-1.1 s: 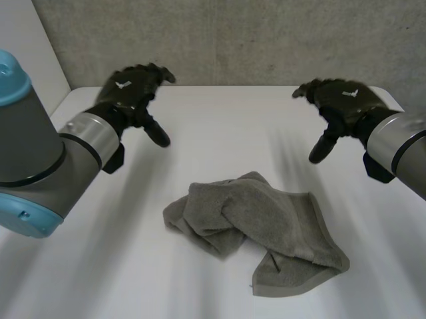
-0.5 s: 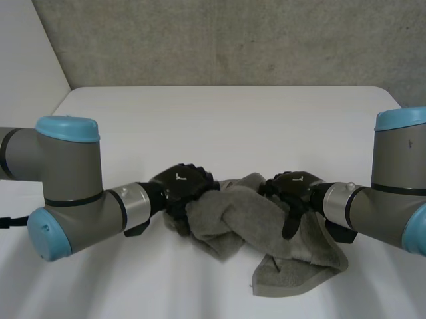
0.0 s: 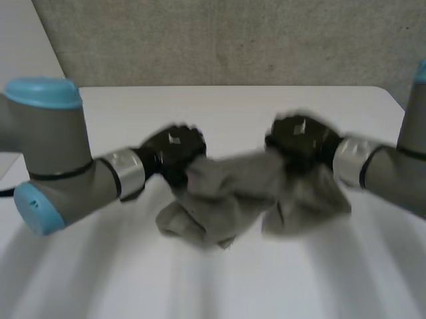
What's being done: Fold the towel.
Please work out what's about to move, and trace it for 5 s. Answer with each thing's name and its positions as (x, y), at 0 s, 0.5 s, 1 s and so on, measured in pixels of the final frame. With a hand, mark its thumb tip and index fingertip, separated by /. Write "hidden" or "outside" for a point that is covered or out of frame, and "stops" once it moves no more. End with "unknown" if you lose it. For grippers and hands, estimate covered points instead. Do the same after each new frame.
grey towel: (250, 195) (234, 201) (220, 207) (220, 207) (221, 204) (224, 207) (228, 211) (232, 215) (237, 214) (240, 217) (241, 219)
left robot hand: (184, 187)/(202, 159) (171, 192)/(194, 157) (158, 199)/(185, 158) (141, 239)/(163, 194) (136, 242)/(150, 209) (132, 235)/(145, 204) (128, 227)/(142, 194) (124, 219)/(138, 184) (116, 219)/(129, 199) (120, 217)/(133, 200) (120, 221)/(133, 204)
right robot hand: (290, 173)/(270, 148) (295, 186)/(265, 144) (297, 199)/(261, 142) (272, 198)/(247, 154) (273, 195)/(257, 171) (287, 208)/(271, 188) (303, 224)/(284, 205) (319, 241)/(298, 221) (333, 231)/(314, 210) (337, 238)/(315, 213) (336, 244)/(316, 225)

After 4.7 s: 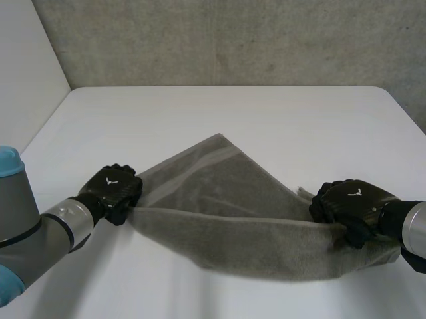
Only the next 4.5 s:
grey towel: (241, 218) (241, 219) (263, 116) (230, 142) (226, 164) (233, 173) (232, 173) stops
left robot hand: (120, 221)/(134, 204) (120, 221)/(133, 204) (99, 90)/(111, 80) (104, 154)/(117, 138) (96, 163)/(107, 150) (112, 145)/(122, 135) (127, 143)/(137, 126) (128, 150)/(137, 120) (128, 156)/(137, 114) (135, 174)/(144, 128)
right robot hand: (338, 243)/(315, 219) (334, 245)/(316, 229) (349, 58)/(335, 35) (327, 147)/(311, 123) (342, 174)/(324, 157) (345, 159)/(325, 141) (338, 158)/(316, 131) (339, 169)/(316, 130) (341, 179)/(316, 129) (343, 203)/(325, 171)

